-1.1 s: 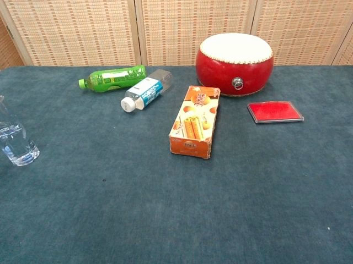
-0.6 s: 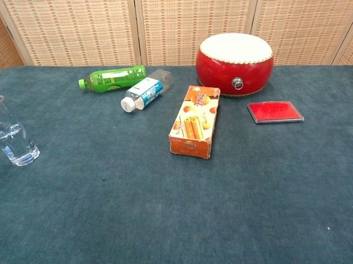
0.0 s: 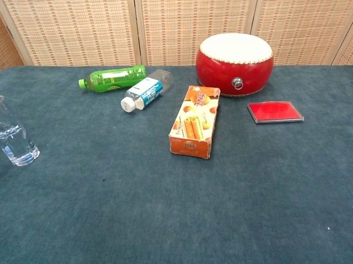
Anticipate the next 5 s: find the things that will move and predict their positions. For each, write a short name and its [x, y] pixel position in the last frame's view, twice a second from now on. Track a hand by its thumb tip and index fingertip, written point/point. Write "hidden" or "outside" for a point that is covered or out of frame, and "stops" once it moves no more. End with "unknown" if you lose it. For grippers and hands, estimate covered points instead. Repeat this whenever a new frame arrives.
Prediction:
clear water bottle with white cap: [10, 130] [12, 128] [15, 123] [10, 130] [1, 101] hidden [7, 84] hidden [12, 94] [0, 118] [0, 74]
left robot hand: outside [2, 142]/[3, 109] [21, 134]/[17, 110] [15, 123]/[17, 111] outside outside [3, 82]/[1, 59] outside [2, 79]/[6, 62] outside outside

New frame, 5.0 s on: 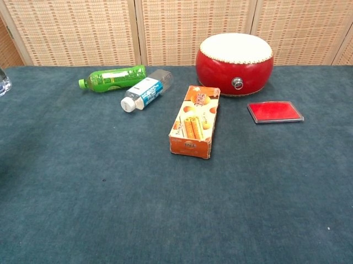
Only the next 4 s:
clear water bottle with white cap: [0, 74] [2, 99] [4, 89] [21, 120] [20, 124] [14, 112] [16, 133] stops
left robot hand: outside [6, 90]/[6, 74] [5, 78]/[4, 62] [32, 120]/[31, 96] [31, 125]/[22, 86] [23, 111]/[12, 68] [22, 110]/[14, 67] [15, 97]/[7, 51] outside

